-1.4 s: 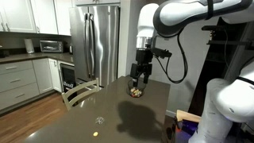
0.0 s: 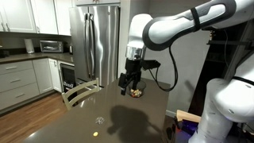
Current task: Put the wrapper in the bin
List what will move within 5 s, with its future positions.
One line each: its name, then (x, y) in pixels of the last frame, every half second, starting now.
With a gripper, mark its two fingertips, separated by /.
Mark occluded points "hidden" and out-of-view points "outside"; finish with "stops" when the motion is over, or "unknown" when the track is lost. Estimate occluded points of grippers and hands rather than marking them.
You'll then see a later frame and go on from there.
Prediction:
clear crumpled plastic wrapper: (100, 120) (100, 120) (100, 120) (100, 120) (100, 118) (101, 115) (102, 110) (110, 91) (125, 83) (135, 83) (137, 81)
gripper: (134, 90)/(124, 94) (117, 98)/(108, 105) (104, 109)/(97, 117) (100, 114)/(94, 124) (102, 113)/(99, 121) (101, 116)/(100, 119) (101, 111)/(101, 112) (108, 91)/(108, 92) (125, 82)/(124, 83) (136, 82)/(135, 82) (137, 80)/(136, 80)

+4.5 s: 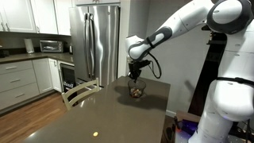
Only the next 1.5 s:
clear crumpled plastic wrapper: (136, 83) (137, 81) (136, 84) (136, 90)
gripper: (136, 82)/(135, 82) (137, 80)/(137, 80) (137, 79)/(136, 79) (138, 77)/(133, 79)

